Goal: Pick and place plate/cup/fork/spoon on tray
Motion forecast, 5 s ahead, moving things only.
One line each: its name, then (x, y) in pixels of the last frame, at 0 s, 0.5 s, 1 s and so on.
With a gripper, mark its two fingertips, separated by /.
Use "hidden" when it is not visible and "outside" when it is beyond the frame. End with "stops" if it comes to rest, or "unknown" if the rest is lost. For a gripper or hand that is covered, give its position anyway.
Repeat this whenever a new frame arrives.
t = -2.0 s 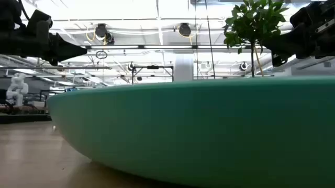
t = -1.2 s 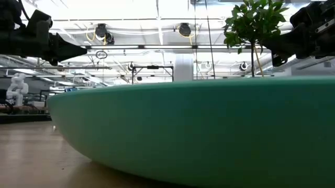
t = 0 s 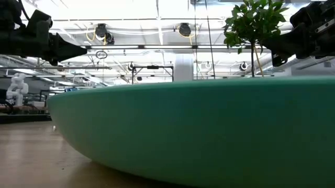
robot's left gripper: (88, 52)/(88, 52) (88, 52)/(88, 52) (88, 52)/(88, 52) (88, 52)/(88, 51) (87, 45)/(87, 45) (80, 31)/(80, 31) (73, 47)/(74, 47) (69, 67)/(73, 68) (75, 80)/(79, 81) (76, 85)/(79, 86) (78, 85)/(80, 86)
robot's right gripper: (265, 49)/(265, 49) (265, 48)/(265, 48) (265, 48)/(265, 48) (265, 48)/(265, 48) (264, 37)/(264, 37) (257, 30)/(257, 32) (258, 27)/(255, 35) (258, 30)/(255, 38) (258, 32)/(255, 40) (258, 34)/(255, 42) (258, 34)/(255, 42)

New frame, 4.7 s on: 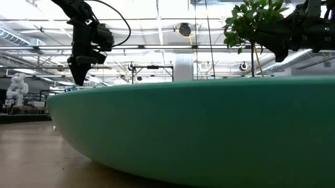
blue patterned cup: (76, 106) (76, 106) (76, 106) (76, 106) (75, 104) (74, 100) (80, 95) (93, 89) (98, 91) (105, 90) (109, 91)
robot's left gripper: (78, 85)/(81, 86) (77, 86)/(79, 87) (77, 91)/(80, 91) (76, 96)/(78, 97) (75, 96)/(75, 96) (71, 94)/(71, 94) (86, 82)/(86, 82) (96, 77)/(96, 77) (97, 83)/(97, 83) (112, 75)/(112, 75) (111, 83)/(111, 83)

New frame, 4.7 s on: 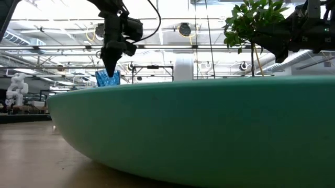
blue patterned cup: (109, 89) (109, 92) (110, 96) (110, 99) (109, 100) hidden hidden hidden hidden hidden hidden
robot's left gripper: (110, 78)/(110, 78) (110, 86)/(110, 86) (113, 87)/(113, 87) (112, 87)/(112, 87) (111, 91)/(111, 90) (110, 98)/(110, 98) (109, 98)/(109, 98) (108, 93)/(108, 93) (109, 91)/(110, 91) stops

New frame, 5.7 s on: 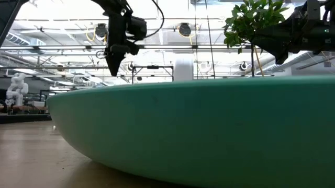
robot's left gripper: (113, 76)/(115, 76) (128, 67)/(129, 65) (150, 71)/(151, 68) (148, 84)/(149, 83) (146, 87)/(146, 87) (131, 100)/(131, 100) (132, 109)/(132, 109) (133, 111)/(133, 111) (133, 123)/(133, 123) (135, 125)/(135, 125) (138, 127)/(138, 127)
robot's right gripper: (257, 38)/(255, 46) (257, 38)/(255, 46) (258, 32)/(255, 41) stops

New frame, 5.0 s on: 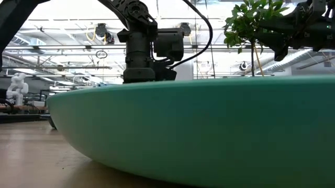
green plate: (225, 131) (222, 128) (218, 122) (218, 122) (217, 119) stops
robot's left gripper: (138, 127)/(138, 127) (141, 128)/(141, 128) (138, 129)/(138, 129) (135, 127)/(135, 127) (142, 121)/(142, 121) (140, 99)/(140, 98) (133, 97)/(133, 91) (140, 91)/(143, 83) (143, 86)/(151, 76) (167, 74)/(177, 59) (141, 89)/(150, 82)
robot's right gripper: (259, 31)/(255, 40) (259, 31)/(255, 40) (259, 31)/(255, 40) (259, 31)/(255, 40) (259, 32)/(255, 41) (259, 33)/(255, 42) (259, 33)/(255, 42) (259, 31)/(255, 40) (259, 34)/(255, 42) (261, 42)/(257, 52) (262, 42)/(257, 52)

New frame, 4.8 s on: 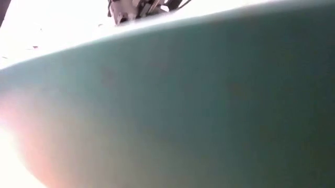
green plate: (217, 119) (217, 119) (217, 119) (215, 119) (216, 120) (218, 110) (213, 85) (207, 73) (197, 109) (177, 114) (164, 110)
robot's left gripper: (145, 88)/(154, 80) (136, 97)/(147, 89) (126, 108)/(135, 102) (122, 123)/(131, 120) (128, 122)/(129, 122) (136, 117)/(137, 116) (138, 100)/(138, 100) (142, 87)/(142, 87) (141, 95)/(141, 95) (143, 94)/(143, 94) (138, 96)/(138, 96)

